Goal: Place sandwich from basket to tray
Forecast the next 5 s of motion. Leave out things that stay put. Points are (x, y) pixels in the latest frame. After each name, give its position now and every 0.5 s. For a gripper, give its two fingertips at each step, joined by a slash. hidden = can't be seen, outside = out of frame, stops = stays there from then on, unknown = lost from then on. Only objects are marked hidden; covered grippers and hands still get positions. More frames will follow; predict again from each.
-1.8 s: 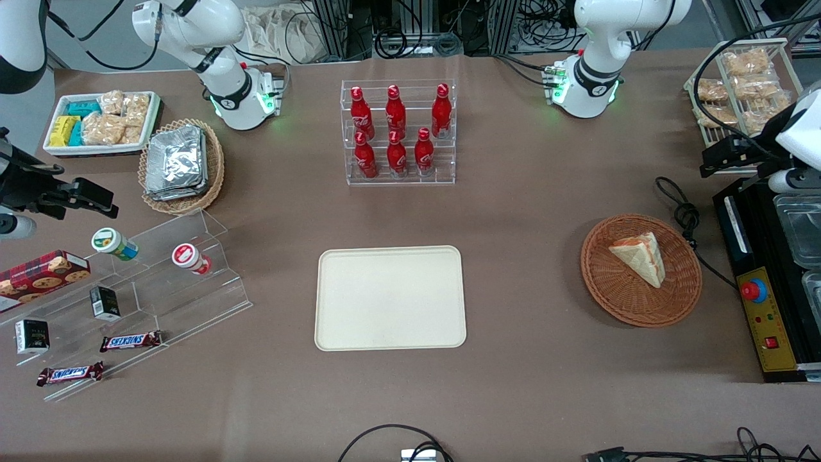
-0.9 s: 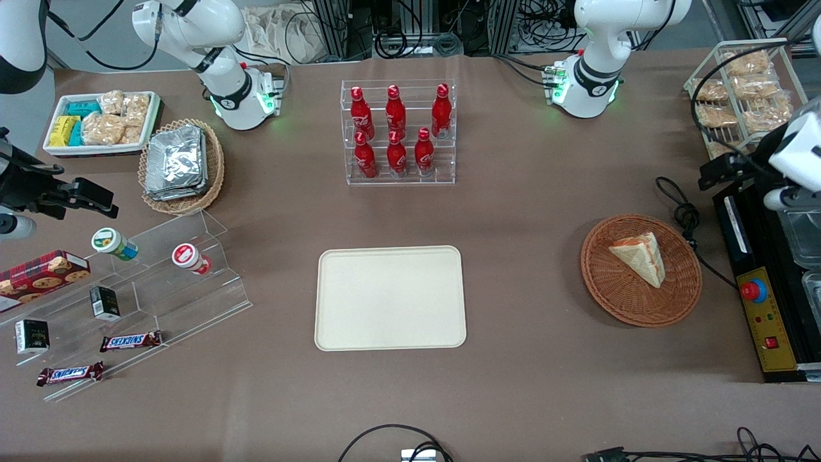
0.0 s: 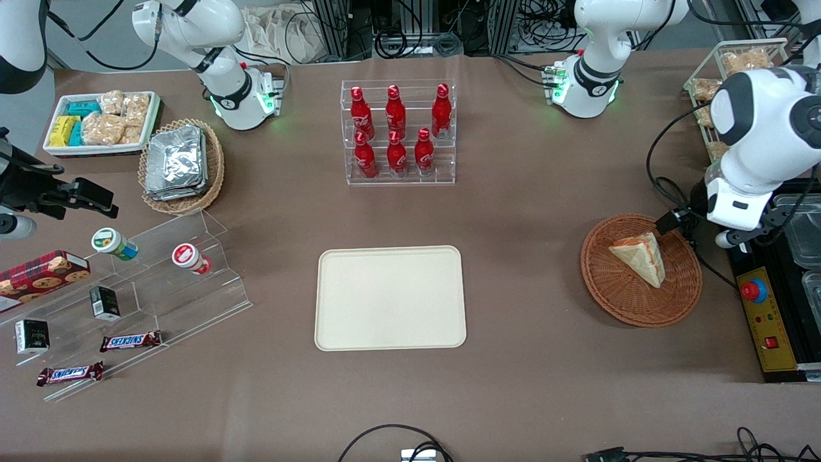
triangular sandwich: (640, 258) (640, 258) (640, 258) (640, 258) (640, 258) (637, 259) (628, 258) (619, 256) (592, 257) (535, 264) (475, 277)
gripper: (662, 230)/(697, 213) (655, 241)/(683, 219) (643, 254)/(668, 233) (634, 261)/(656, 240) (632, 262)/(648, 246) (635, 256)/(642, 252) (646, 247)/(652, 244) (620, 243)/(628, 242) (594, 243)/(603, 242) (533, 246)/(542, 247) (470, 254)/(478, 255)

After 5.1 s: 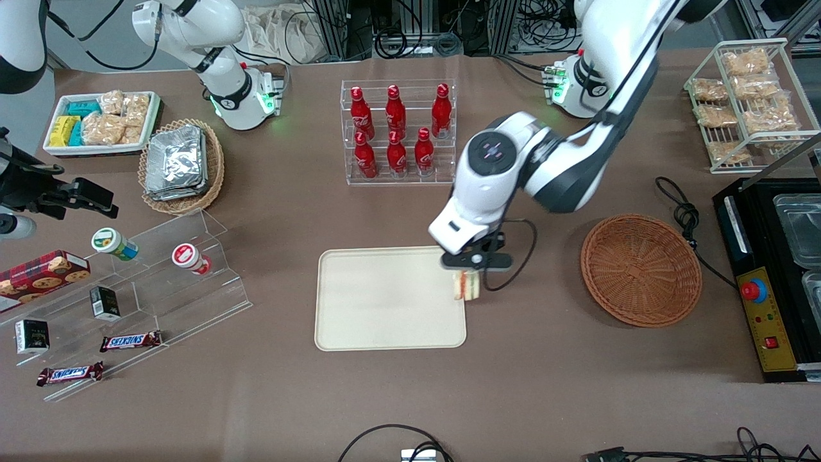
triangular sandwich: (467, 278) (444, 286) (434, 289) stops
gripper: (462, 257)/(471, 257) (442, 268)/(449, 268) (433, 276)/(439, 276) (432, 280)/(439, 280) (418, 284)/(448, 283) (424, 287)/(459, 282) (458, 290)/(498, 280) (513, 294)/(555, 277) (568, 275)/(615, 261) (615, 246)/(665, 238) (662, 204)/(715, 200)

